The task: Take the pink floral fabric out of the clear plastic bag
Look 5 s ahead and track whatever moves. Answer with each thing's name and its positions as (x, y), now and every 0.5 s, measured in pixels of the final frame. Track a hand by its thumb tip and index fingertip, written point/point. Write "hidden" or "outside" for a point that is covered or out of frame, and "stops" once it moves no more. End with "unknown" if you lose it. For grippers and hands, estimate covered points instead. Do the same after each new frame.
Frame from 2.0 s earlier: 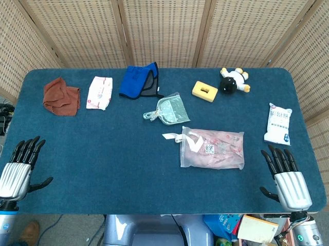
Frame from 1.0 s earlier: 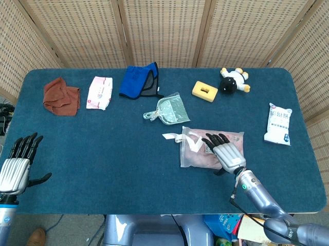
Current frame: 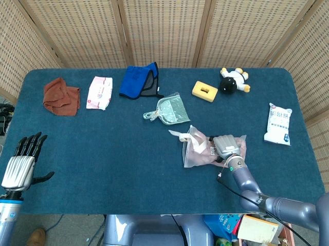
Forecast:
clear plastic bag: (213, 148) (194, 150) (169, 150) (141, 149) (143, 145) (144, 145) (147, 145) (149, 144) (148, 145) stops
pink floral fabric: (213, 148) (194, 150) (169, 150) (142, 149) (143, 145) (145, 145) (148, 146) (149, 145) (149, 146) stops
left robot hand: (53, 173)/(47, 135) (64, 162)/(63, 125) (81, 152)/(84, 120) (104, 145)/(112, 124) (109, 149)/(114, 133) (114, 147)/(118, 132) (119, 146)/(123, 133) (120, 146)/(122, 133) (120, 145)/(121, 131) (122, 147)/(123, 133) (124, 147)/(125, 133)
right robot hand: (216, 160)/(210, 139) (203, 160)/(194, 140) (180, 158)/(171, 139) (153, 156)/(143, 136) (154, 152)/(145, 133) (155, 153)/(147, 133) (155, 153)/(148, 134) (158, 152)/(150, 133) (157, 153)/(149, 134) stops

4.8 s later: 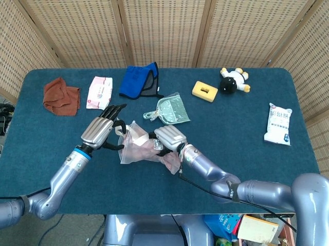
clear plastic bag: (148, 147) (147, 147) (147, 147) (148, 146) (149, 144) (149, 140) (156, 138) (163, 134) (167, 135) (169, 137) (169, 137)
pink floral fabric: (149, 147) (148, 147) (148, 147) (148, 147) (148, 145) (149, 141) (155, 138) (162, 134) (166, 135) stops
left robot hand: (124, 146)/(124, 133) (125, 148)/(126, 133) (127, 149)/(131, 133) (128, 148)/(134, 132) (129, 145)/(135, 132) (133, 141)/(137, 129) (143, 135)/(148, 124) (154, 129)/(159, 119) (159, 130)/(164, 121) (163, 132)/(168, 122) (163, 132)/(168, 123)
right robot hand: (157, 155)/(149, 135) (156, 155)/(148, 135) (155, 155)/(148, 135) (155, 155)/(149, 135) (157, 154)/(149, 132) (168, 155)/(154, 121) (207, 155)/(192, 125) (212, 154)/(198, 141) (200, 155)/(189, 153) (192, 156)/(180, 162) (190, 157)/(178, 162)

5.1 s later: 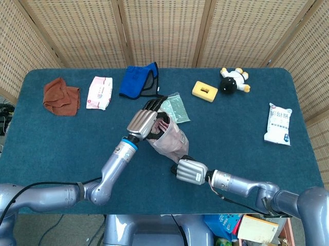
clear plastic bag: (169, 137) (168, 138) (169, 138) (169, 138) (168, 138) (169, 138) (169, 139) (169, 139) (170, 140) (178, 139) (187, 136)
pink floral fabric: (168, 137) (167, 138) (168, 138) (168, 137) (168, 137) (168, 137) (168, 138) (167, 138) (162, 136) (132, 120) (87, 101)
left robot hand: (163, 132)/(168, 123) (161, 133)/(167, 124) (163, 133)/(168, 124) (163, 133)/(168, 124) (162, 132)/(168, 123) (162, 132)/(166, 123) (161, 132)/(166, 123) (159, 132)/(163, 122) (148, 125)/(152, 114) (110, 112)/(114, 94) (69, 108)/(68, 85)
right robot hand: (189, 157)/(178, 161) (186, 153)/(177, 159) (185, 156)/(177, 161) (183, 157)/(176, 161) (182, 154)/(175, 159) (182, 153)/(176, 158) (182, 154)/(176, 158) (183, 155)/(178, 159) (191, 155)/(186, 159) (206, 153)/(201, 157) (218, 150)/(213, 154)

